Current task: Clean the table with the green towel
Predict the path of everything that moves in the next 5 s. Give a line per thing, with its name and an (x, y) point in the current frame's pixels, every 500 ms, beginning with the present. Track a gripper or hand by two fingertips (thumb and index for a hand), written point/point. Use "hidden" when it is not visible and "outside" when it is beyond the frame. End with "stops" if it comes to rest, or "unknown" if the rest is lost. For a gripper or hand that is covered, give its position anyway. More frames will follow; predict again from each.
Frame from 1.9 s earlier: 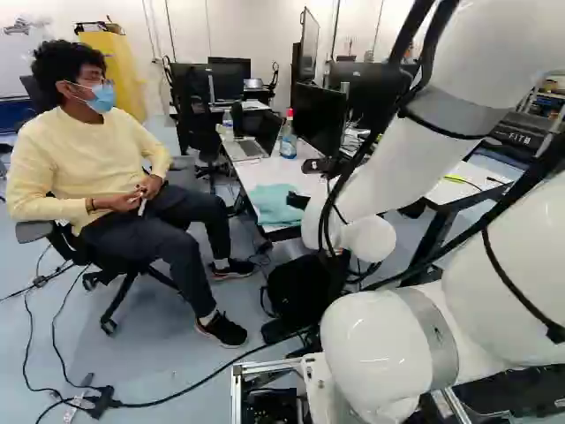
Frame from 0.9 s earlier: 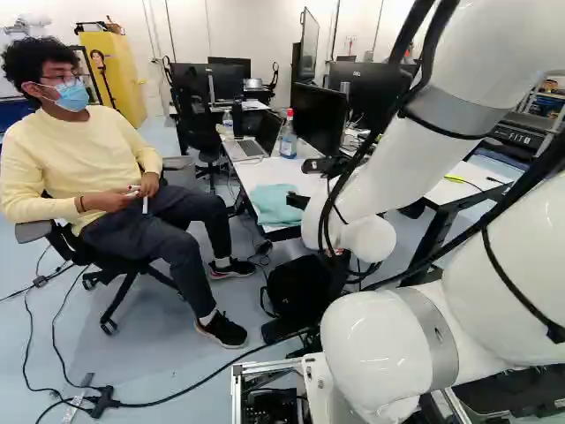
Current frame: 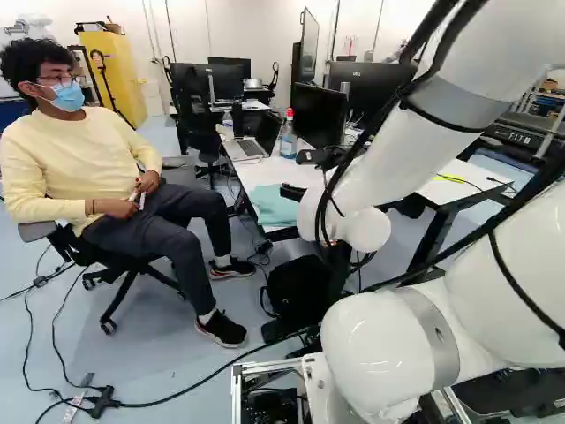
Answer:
human hand on the left: (133, 202)/(138, 208) (125, 205)/(132, 214) (115, 211)/(121, 219) (105, 216)/(109, 224) (97, 220)/(101, 227) stops
human hand on the right: (139, 180)/(137, 190) (141, 179)/(138, 185) (130, 191)/(127, 199) (120, 203)/(117, 213) (110, 211)/(108, 222) stops
robot's right gripper: (285, 185)/(323, 182) (279, 188)/(316, 185) (272, 192)/(308, 188) (265, 192)/(300, 187) (260, 193)/(294, 188) (258, 196)/(292, 191) (259, 198)/(293, 193) (259, 201)/(293, 195) (263, 201)/(288, 197) (272, 200)/(278, 199) (272, 198)/(278, 197)

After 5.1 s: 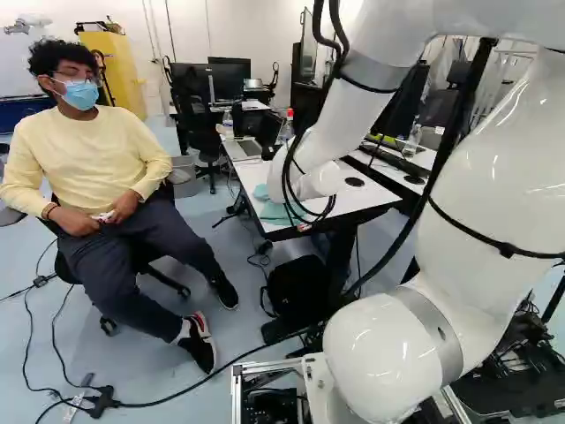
green towel: (282, 203) (285, 200) (290, 197) (293, 195) (297, 194) (302, 193) (304, 190) (305, 188) (306, 185) (306, 189) (306, 192)
human hand on the left: (96, 221)/(100, 227) (97, 221)/(101, 227) (101, 219)/(106, 226) (112, 217)/(118, 222) stops
human hand on the right: (108, 208)/(109, 222) (108, 208)/(109, 222) (112, 207)/(113, 220) (124, 203)/(122, 216) stops
robot's right gripper: (272, 197)/(279, 196) (276, 189)/(283, 188) (282, 186)/(289, 185) (285, 185)/(292, 184) (291, 183)/(298, 183) (297, 181)/(304, 181) (301, 177)/(307, 177) (302, 175)/(309, 175) (302, 173)/(309, 172) (302, 179)/(308, 179) (301, 182)/(307, 181)

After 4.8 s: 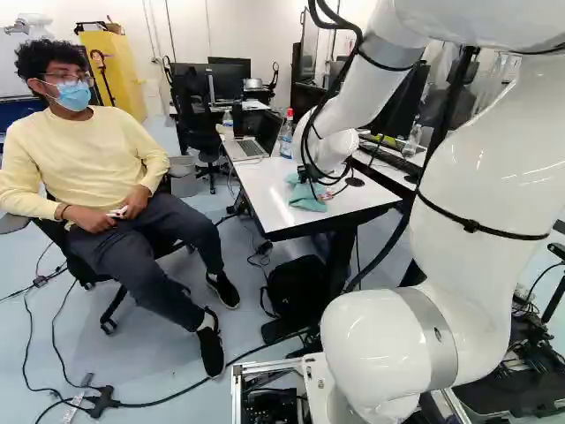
green towel: (306, 192) (306, 192) (306, 194) (306, 197) (307, 198) (311, 200) (321, 198) (331, 197) (333, 195) (324, 193) (315, 193)
robot's right gripper: (301, 181)/(307, 181) (301, 182)/(307, 182) (301, 186)/(308, 186) (302, 190)/(308, 190) (302, 192)/(308, 191) (306, 193)/(312, 193) (319, 195)/(326, 195) (330, 192)/(337, 192) (328, 186)/(334, 186) (315, 184)/(321, 184) (306, 187)/(312, 187)

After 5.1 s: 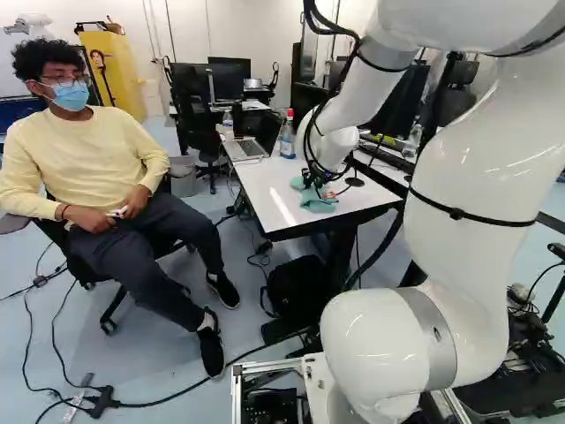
green towel: (313, 194) (322, 200) (332, 202) (340, 196) (332, 190) (323, 188) (316, 192) (312, 194) (305, 200) stops
robot's right gripper: (306, 189)/(312, 189) (314, 194)/(321, 194) (327, 194)/(333, 194) (334, 189)/(340, 190) (325, 183)/(331, 184) (313, 182)/(319, 182) (306, 186)/(312, 186) (304, 186)/(310, 185) (299, 189)/(305, 188) (299, 191)/(306, 191) (298, 186)/(305, 186)

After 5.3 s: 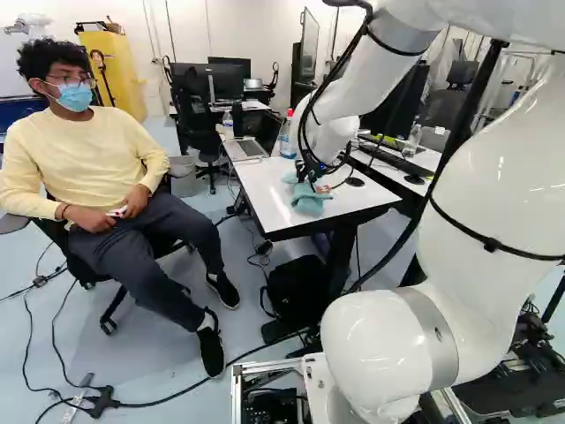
green towel: (306, 194) (306, 193) (306, 193) (307, 198) (308, 202) (309, 203) (313, 204) (324, 203) (335, 198) (329, 194) (323, 191)
human hand on the left: (111, 218)/(116, 223) (111, 218)/(116, 223) (111, 218)/(116, 223) (111, 218)/(116, 223) (110, 218)/(115, 223) (92, 218)/(96, 226) (71, 217)/(73, 228) (55, 212)/(49, 223) (51, 206)/(43, 217) (60, 211)/(56, 222) (69, 216)/(69, 227)
human hand on the right: (122, 204)/(121, 216) (122, 204)/(121, 216) (122, 204)/(121, 216) (122, 204)/(121, 216) (121, 204)/(120, 216) (106, 208)/(104, 220) (85, 213)/(80, 224) (54, 216)/(44, 224) (45, 213)/(38, 221) (60, 214)/(54, 224) (76, 215)/(71, 226)
robot's right gripper: (299, 182)/(306, 182) (299, 182)/(305, 182) (299, 182)/(305, 182) (299, 188)/(306, 188) (300, 193)/(306, 193) (300, 196)/(307, 196) (306, 196)/(313, 196) (319, 195)/(325, 195) (328, 190)/(334, 191) (327, 184)/(333, 185) (315, 183)/(321, 184)

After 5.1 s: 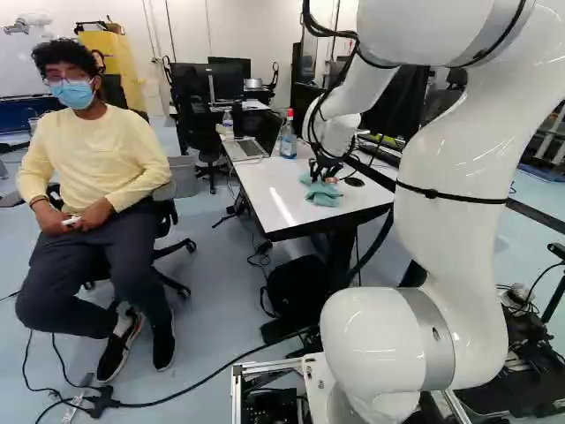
green towel: (322, 190) (322, 194) (323, 199) (332, 196) (332, 193) (325, 191) (320, 192) (315, 195) (308, 200) (309, 195) (309, 189)
human hand on the left: (71, 217)/(72, 228) (97, 215)/(101, 223) (123, 213)/(129, 218) (119, 214)/(124, 219) (117, 215)/(123, 220) (117, 215)/(123, 220) (114, 215)/(120, 220) stops
human hand on the right: (79, 216)/(74, 227) (106, 207)/(105, 219) (133, 200)/(134, 211) (131, 200)/(130, 212) (129, 201)/(127, 213) (122, 196)/(116, 205) (127, 190)/(123, 198) (133, 189)/(131, 198) (131, 191)/(129, 199) stops
robot's right gripper: (313, 183)/(319, 184) (306, 187)/(312, 188) (316, 191)/(323, 192) (328, 190)/(335, 191) (326, 184)/(332, 185) (315, 185)/(321, 185) (314, 182)/(320, 182) (307, 179)/(314, 179) (299, 187)/(306, 187) (298, 188)/(305, 188) (303, 180)/(309, 180)

